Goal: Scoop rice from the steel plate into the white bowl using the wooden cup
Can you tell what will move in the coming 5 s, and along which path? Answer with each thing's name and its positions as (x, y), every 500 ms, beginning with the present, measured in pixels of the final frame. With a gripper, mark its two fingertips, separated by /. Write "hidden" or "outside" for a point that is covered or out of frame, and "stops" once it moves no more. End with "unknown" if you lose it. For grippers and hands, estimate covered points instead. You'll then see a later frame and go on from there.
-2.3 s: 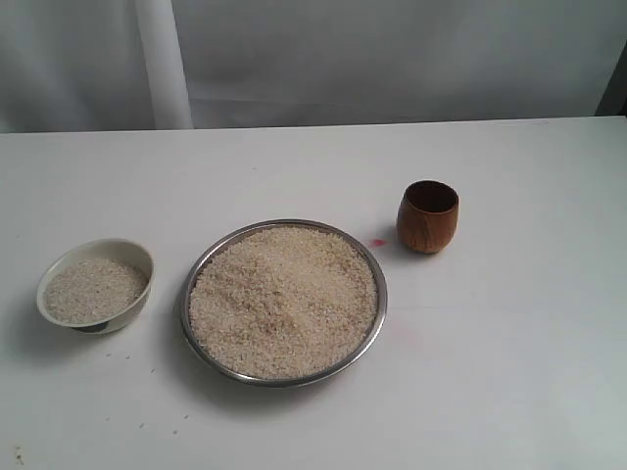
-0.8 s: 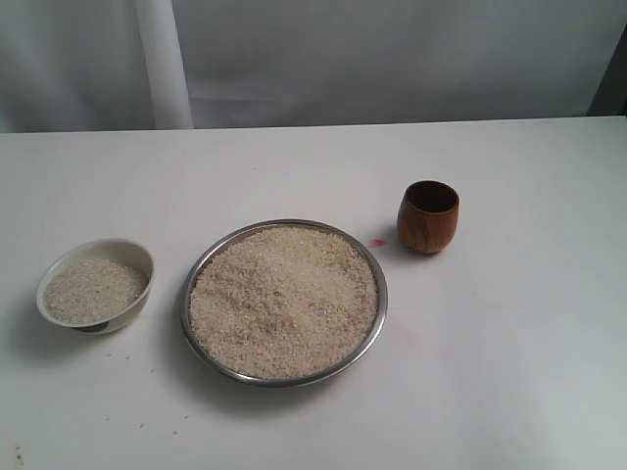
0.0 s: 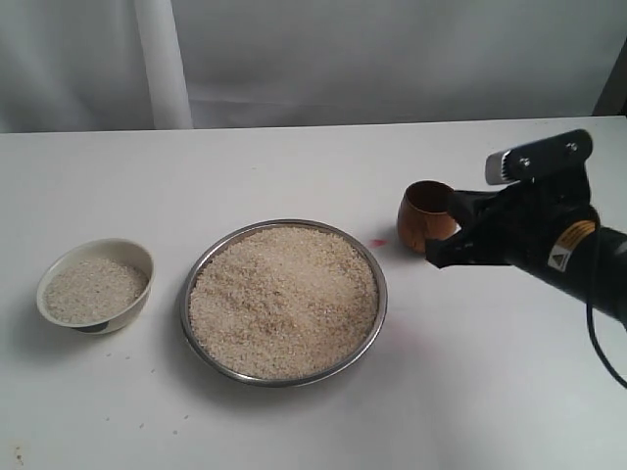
wooden cup: (427, 216) (427, 216) (427, 216) (427, 216) (427, 216) (427, 216) (427, 216) (429, 216) (428, 216) (405, 170) (380, 143)
robot's right gripper: (449, 205)/(449, 205) (448, 251)/(448, 251) (410, 267)/(482, 231) (406, 269)/(479, 240) (401, 235)/(474, 214) (389, 224)/(459, 204) (385, 214)/(453, 198) (387, 221)/(453, 207) (394, 220)/(443, 209) (389, 171)/(437, 134) (400, 167)/(395, 92)

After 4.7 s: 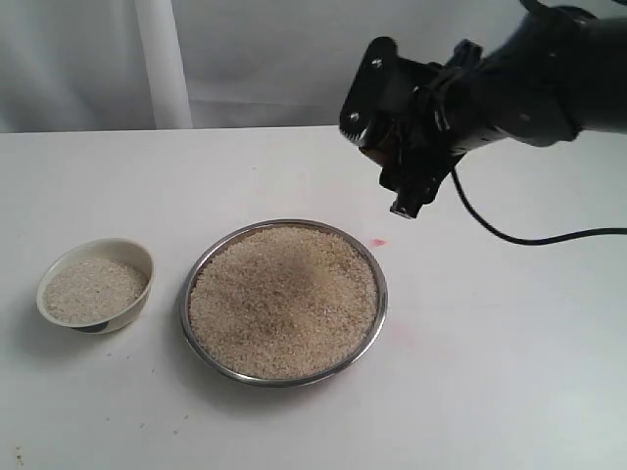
wooden cup: (390, 139) (380, 143) hidden (337, 197) (328, 206) (326, 219) (324, 232) (323, 242) hidden hidden hidden
steel plate of rice: (283, 303) (283, 303) (283, 303) (283, 303) (283, 303) (283, 303) (283, 303) (283, 303) (281, 304) (277, 306) (272, 308)
robot's right gripper: (392, 177)/(416, 114) (362, 171)/(350, 94) (361, 183)/(331, 117) (365, 225)/(324, 177) (351, 228)/(312, 182) (356, 235)/(316, 191) (349, 252)/(308, 209) (347, 267)/(306, 222) (341, 289)/(309, 236) (325, 305)/(311, 244) (306, 312)/(314, 249)

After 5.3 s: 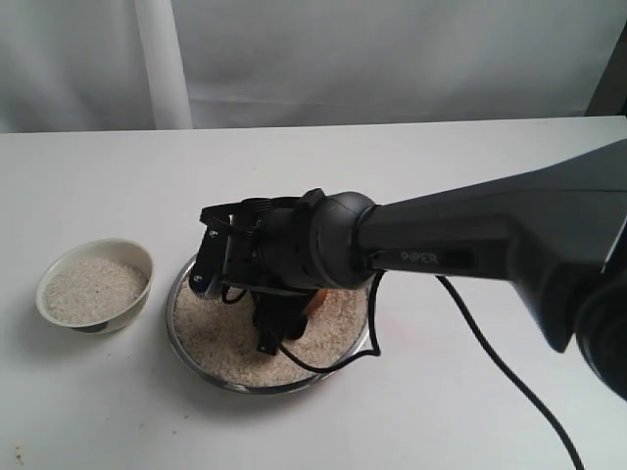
wooden cup: (295, 285) (277, 283) (258, 280) (252, 280) (235, 259) (219, 237) (208, 209) (132, 188) (112, 197) (111, 212) (111, 216)
steel plate of rice: (268, 308) (263, 309) (257, 310) stops
robot's right gripper: (287, 316)/(306, 255) (263, 323)/(298, 268) (243, 319)/(283, 271) (240, 315)/(282, 269) (200, 283)/(244, 235) (190, 273)/(235, 225) (193, 241)/(238, 193) (120, 196)/(152, 131) (126, 251)/(112, 183) (141, 241)/(111, 178) (144, 229)/(104, 173)

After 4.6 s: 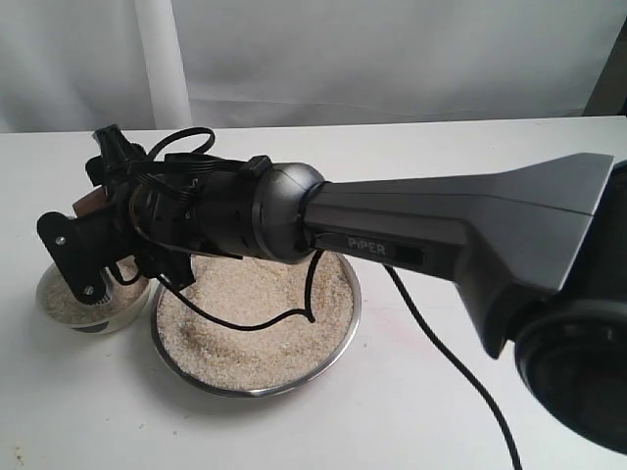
wooden cup: (111, 215) (112, 216) (109, 211) (102, 204) (93, 196) (88, 191) hidden hidden hidden (251, 285) (237, 294)
robot's right gripper: (140, 237)/(108, 175) (148, 229)/(106, 176) (147, 219)/(95, 172) (145, 202)/(83, 165) (136, 210)/(78, 166) (175, 178)/(165, 102) (339, 211)/(307, 153) (316, 238)/(281, 188) (306, 265)/(272, 216) (279, 295)/(251, 240) (259, 322)/(244, 258)

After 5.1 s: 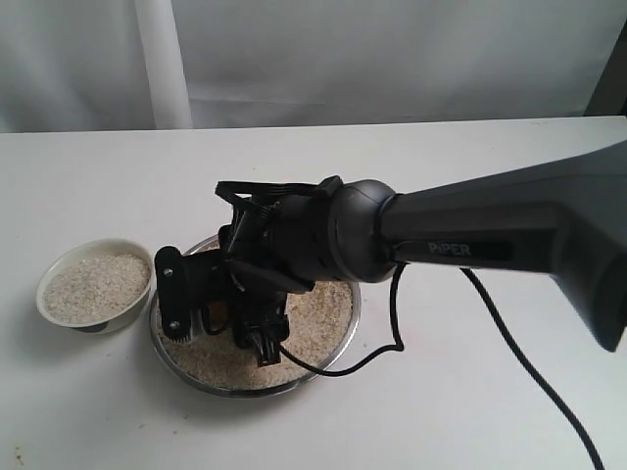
wooden cup: (233, 297) (221, 286) (205, 267) (179, 232) (143, 176) (111, 211) (118, 230) (117, 226) (115, 219) (110, 210) (109, 198)
robot's right gripper: (250, 323)/(240, 258) (236, 318)/(251, 253) (192, 302)/(233, 245) (166, 283)/(210, 223) (127, 203)/(165, 137) (120, 238)/(126, 168) (138, 251)/(123, 185) (143, 234)/(124, 170) (149, 238)/(112, 181) (148, 220)/(98, 172) (134, 213)/(72, 172)

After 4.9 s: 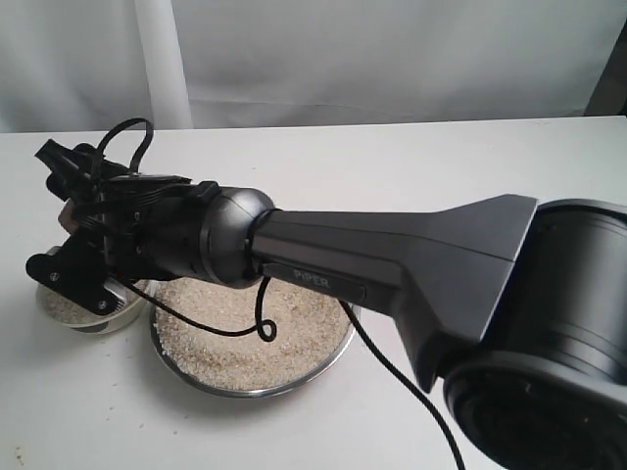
wooden cup: (97, 204) (155, 175) (214, 147) (284, 208) (308, 251) (296, 274) (279, 293) (255, 287) (231, 281) (224, 270) (211, 247)
robot's right gripper: (139, 212)/(80, 170) (132, 219)/(70, 178) (242, 171)/(215, 102) (352, 226)/(313, 175) (352, 261)/(311, 216) (326, 290)/(288, 244) (295, 316)/(269, 261) (271, 316)/(269, 253) (230, 323)/(253, 262) (221, 312)/(248, 253) (199, 287)/(238, 231)

